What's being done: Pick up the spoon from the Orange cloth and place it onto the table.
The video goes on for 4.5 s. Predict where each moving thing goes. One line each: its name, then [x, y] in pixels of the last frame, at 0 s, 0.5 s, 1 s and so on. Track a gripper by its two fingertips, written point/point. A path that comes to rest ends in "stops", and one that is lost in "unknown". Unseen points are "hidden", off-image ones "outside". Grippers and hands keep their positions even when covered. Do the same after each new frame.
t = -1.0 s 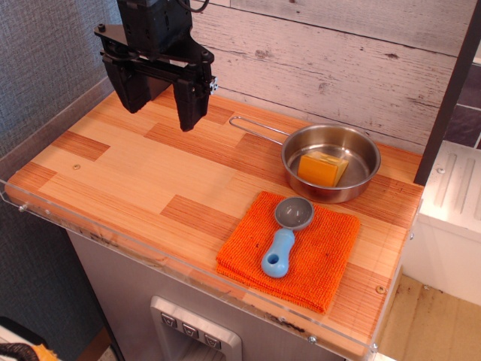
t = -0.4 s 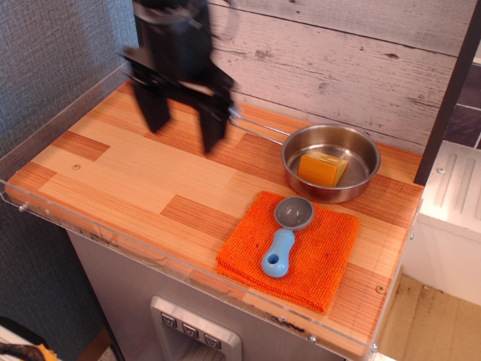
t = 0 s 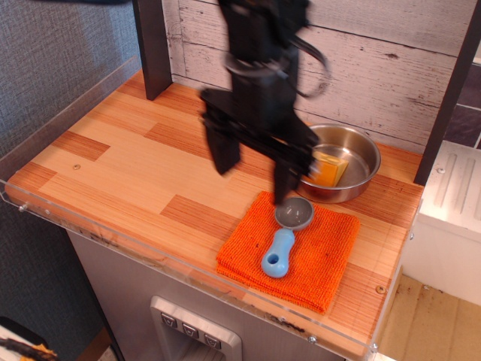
gray spoon with blue handle: [286, 235] [286, 235] [286, 235] [280, 228] [254, 193] [200, 114] [172, 96] [173, 109] [174, 115] [174, 115]
black robot gripper: [223, 173]/[280, 203] [234, 228]/[293, 259] [232, 257]/[292, 287] [239, 255]/[283, 275] [224, 222]/[256, 234] [174, 142]/[202, 151] [146, 117]/[170, 126] [149, 125]/[171, 134] [135, 126]/[171, 142] [119, 95]/[164, 110]

